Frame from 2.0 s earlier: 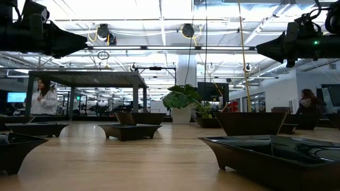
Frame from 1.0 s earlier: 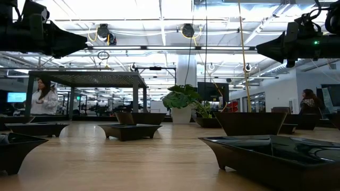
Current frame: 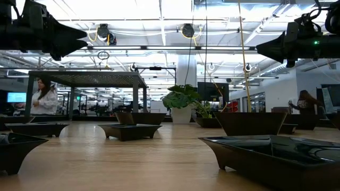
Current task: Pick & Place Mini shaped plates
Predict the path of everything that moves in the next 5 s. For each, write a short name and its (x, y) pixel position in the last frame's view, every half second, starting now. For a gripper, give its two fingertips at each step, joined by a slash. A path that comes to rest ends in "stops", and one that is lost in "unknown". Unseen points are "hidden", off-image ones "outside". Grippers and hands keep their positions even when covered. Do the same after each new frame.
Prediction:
black rounded mini plate: (11, 123) (11, 123) (11, 123) (11, 123) (11, 123) (11, 123) (11, 123) (11, 123) (13, 123) (76, 76) (98, 68)
robot's left gripper: (88, 42)/(86, 33) (88, 42)/(86, 31) (87, 36)/(84, 22) (92, 40)/(91, 26) (90, 68)/(90, 55) (39, 101)/(45, 95) (4, 119)/(15, 123) (4, 123)/(11, 128) (9, 123)/(9, 123) (79, 67)/(79, 67) (124, 52)/(124, 52)

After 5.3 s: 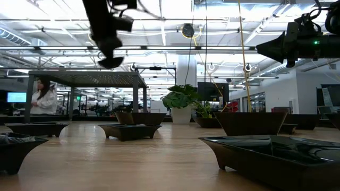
black rounded mini plate: (111, 63) (82, 68) (69, 70) stops
black angular mini dish: (141, 120) (141, 120) (141, 120) (141, 120) (141, 120) (141, 120) (140, 117) (143, 101) (139, 60) (110, 65) (104, 71)
robot's left gripper: (110, 64)/(110, 64) (75, 71)/(75, 71) (71, 73)/(71, 73) (79, 62)/(83, 66) (114, 61)/(116, 60) (128, 85)/(117, 91) (137, 121)/(128, 130) (144, 103)/(143, 103) (143, 48)/(143, 48) (110, 71)/(110, 71) (103, 73)/(104, 74)

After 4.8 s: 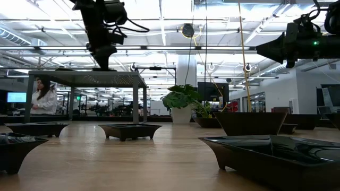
black footed square mini plate: (37, 130) (37, 130) (37, 130) (37, 130) (29, 129) (10, 128) (4, 128) (1, 128) (2, 128) (2, 127) (44, 87)
robot's left gripper: (106, 72)/(107, 73) (103, 69)/(106, 70) (117, 44)/(121, 39) (102, 71)/(105, 64) (64, 123)/(63, 127) (35, 126)/(28, 132) (16, 121)/(0, 128) outside outside outside (1, 87)/(0, 87)

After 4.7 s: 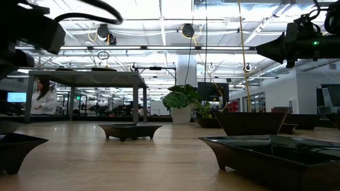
black footed square mini plate: (3, 127) (72, 60) (118, 41) (131, 60) hidden hidden hidden hidden hidden hidden hidden
robot's left gripper: outside (56, 52)/(55, 52) (132, 26)/(132, 26) (133, 62)/(133, 62) (135, 76)/(135, 76) (136, 67)/(137, 69) (137, 45)/(139, 42) (85, 39)/(71, 28) outside/(7, 42) outside outside

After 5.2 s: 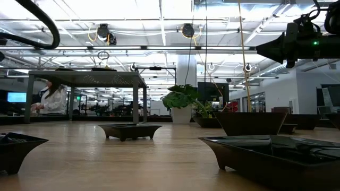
black shallow mini plate: hidden hidden (31, 64) (91, 44) (74, 55) (70, 63) (71, 66) hidden hidden hidden hidden
robot's left gripper: outside outside (60, 52)/(60, 52) (97, 41)/(97, 41) (78, 58)/(78, 58) (76, 63)/(76, 64) (74, 62)/(78, 64) (90, 60)/(95, 60) (116, 47)/(118, 45) (113, 74)/(106, 77) (124, 116)/(108, 123)

